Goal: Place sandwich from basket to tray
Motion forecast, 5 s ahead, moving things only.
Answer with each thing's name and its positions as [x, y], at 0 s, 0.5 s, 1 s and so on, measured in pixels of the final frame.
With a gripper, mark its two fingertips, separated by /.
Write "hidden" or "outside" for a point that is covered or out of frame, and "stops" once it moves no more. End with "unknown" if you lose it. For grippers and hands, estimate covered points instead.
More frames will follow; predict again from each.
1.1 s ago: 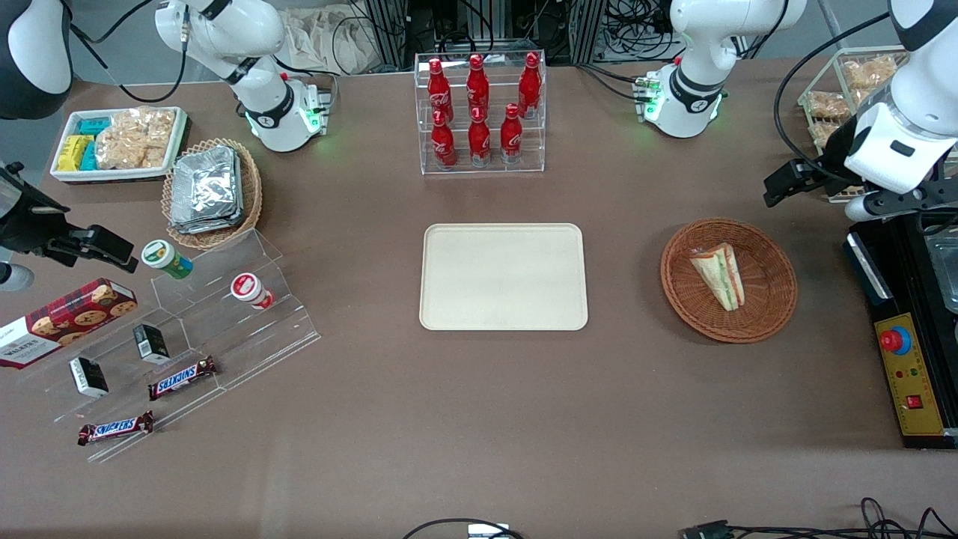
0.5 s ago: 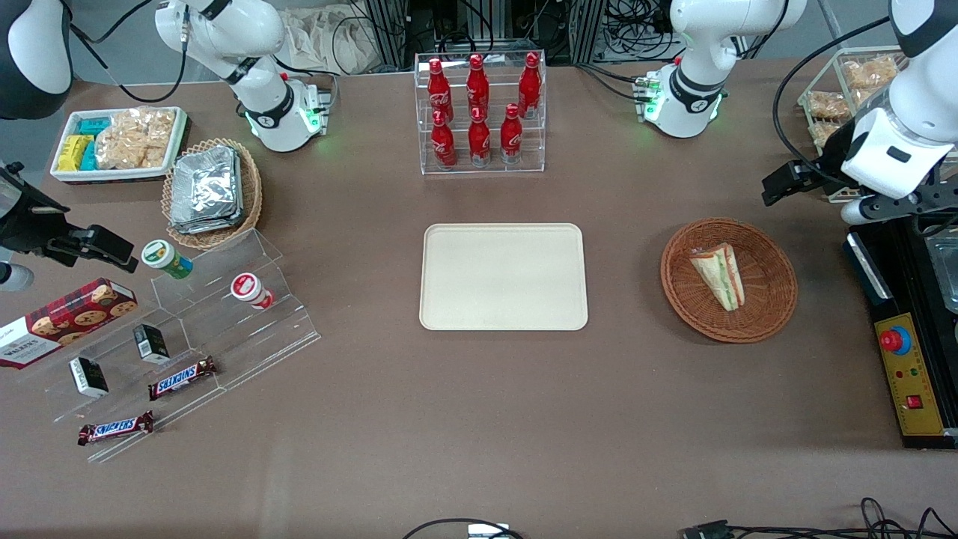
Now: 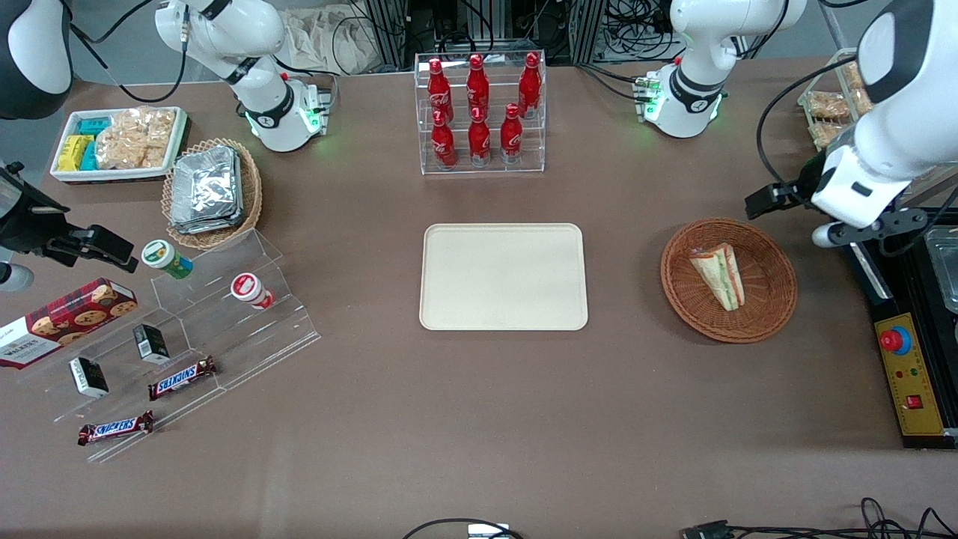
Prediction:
triangular sandwich: [720, 275] [720, 275] [720, 275] [720, 275] [725, 273] [749, 260] [764, 244] [752, 231] [633, 243] hidden [564, 290]
gripper: [751, 215]/[802, 204] [726, 242]/[770, 231] [707, 253]/[745, 243] [700, 271]/[735, 261] [706, 272]/[728, 266] [725, 264]/[739, 261] [785, 224]/[795, 222] [748, 219]/[758, 218] [623, 222]/[633, 222] [579, 254]/[588, 253] [561, 273]/[569, 273]

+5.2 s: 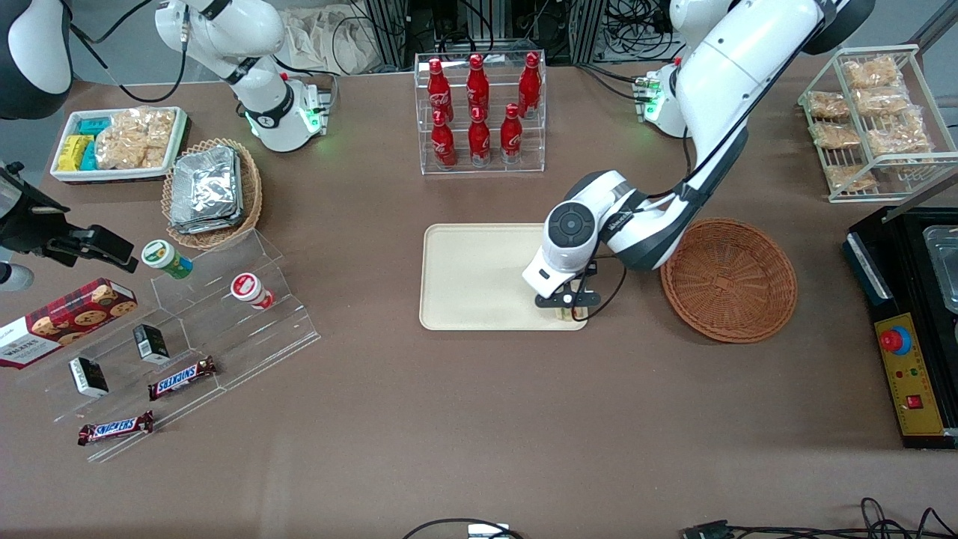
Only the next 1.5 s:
gripper: [559, 277]/[567, 277] [551, 279]/[567, 278] [542, 277]/[581, 274] [565, 254]/[610, 247]

